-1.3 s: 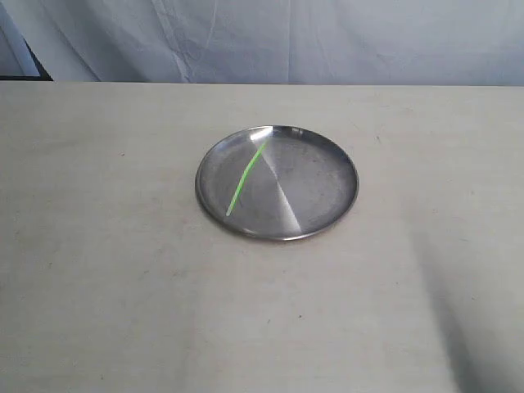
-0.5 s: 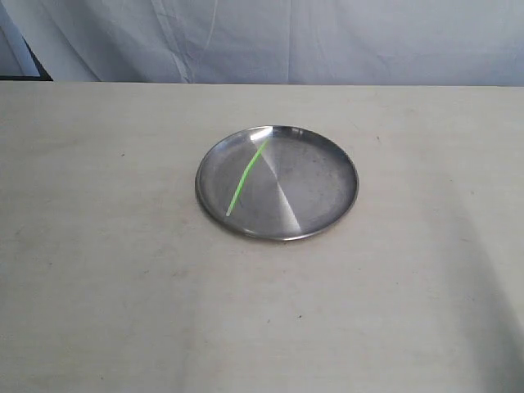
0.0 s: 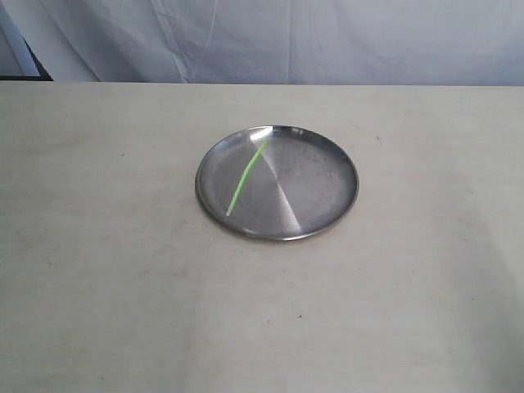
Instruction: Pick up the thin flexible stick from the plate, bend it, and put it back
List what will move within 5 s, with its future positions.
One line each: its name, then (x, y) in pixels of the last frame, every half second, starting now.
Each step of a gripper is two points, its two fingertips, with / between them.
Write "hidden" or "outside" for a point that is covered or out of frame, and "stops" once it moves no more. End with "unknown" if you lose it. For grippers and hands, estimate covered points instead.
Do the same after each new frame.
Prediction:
thin green flexible stick: (245, 176) (245, 176) (245, 176) (245, 176) (245, 176) (244, 178) (255, 176) (284, 164) (300, 202) stops
robot's right gripper: outside outside (297, 32)/(297, 32) (247, 172)/(247, 172) (205, 189)/(246, 184) (229, 190)/(259, 185) (247, 198)/(249, 197) (284, 169)/(285, 168) (328, 192)/(328, 192) (292, 184)/(313, 175) (295, 219)/(319, 206)

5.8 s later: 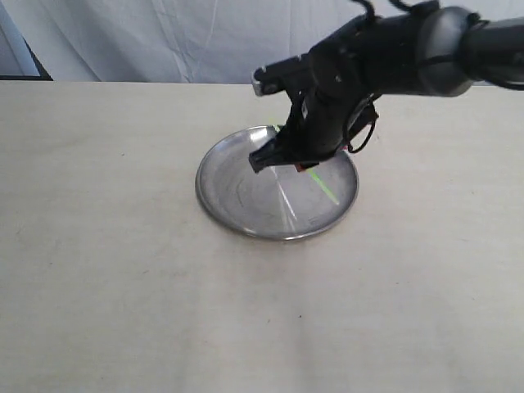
thin green flexible stick: (305, 165) (242, 150) (167, 209) (91, 258) (25, 276) (9, 326) (11, 327) (11, 315) (29, 280) (76, 180) (123, 173)
robot's left gripper: outside outside outside outside outside (12, 216)/(12, 216) (35, 239)/(36, 240) (10, 215)/(9, 216) (41, 179)/(41, 180) (124, 110)/(125, 110) (176, 108)/(177, 108)
robot's right gripper: (300, 164)/(304, 163) (254, 159)/(258, 158) (158, 227)/(161, 226) (95, 260)/(99, 258) outside outside outside outside (21, 313)/(26, 309) (102, 286)/(125, 265) (160, 297)/(212, 235)

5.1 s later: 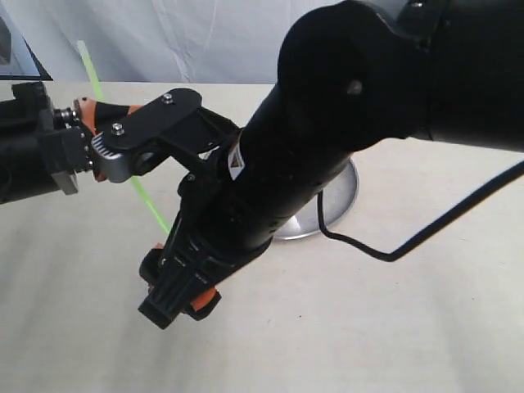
thin green flexible stick: (133, 172) (127, 135) (126, 146) (151, 147) (175, 149) (182, 159) (187, 168) (195, 168) (220, 161) (265, 151) (306, 152)
robot's left gripper: (185, 120)/(186, 120) (185, 86)/(185, 85) (177, 101)/(178, 100) (205, 105)/(205, 104) (230, 118)/(230, 118) (229, 98)/(229, 97) (223, 80)/(223, 79) (230, 95)/(230, 95) (220, 76)/(222, 68) (212, 102)/(226, 92) (185, 115)/(186, 115)
robot's right gripper: (161, 300)/(211, 237) (163, 231)/(164, 229) (150, 240)/(152, 238) (182, 255)/(183, 253) (215, 212)/(217, 210) (230, 247)/(232, 245) (225, 255)/(226, 254) (239, 229)/(240, 227) (241, 248)/(243, 247) (315, 190)/(317, 188) (315, 170)/(317, 170)

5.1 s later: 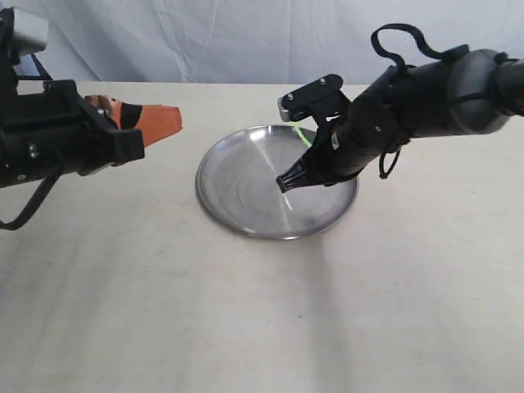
thin green flexible stick: (314, 152) (309, 168) (305, 179) stops
robot's left gripper: (176, 119)/(177, 119) (77, 67)/(78, 68) outside outside outside outside outside outside outside outside outside
robot's right gripper: (318, 174)/(319, 173) (302, 199)/(323, 192) (324, 125)/(324, 125) (419, 2)/(419, 2) (433, 143)/(434, 143) (437, 181)/(438, 181) outside outside outside stops

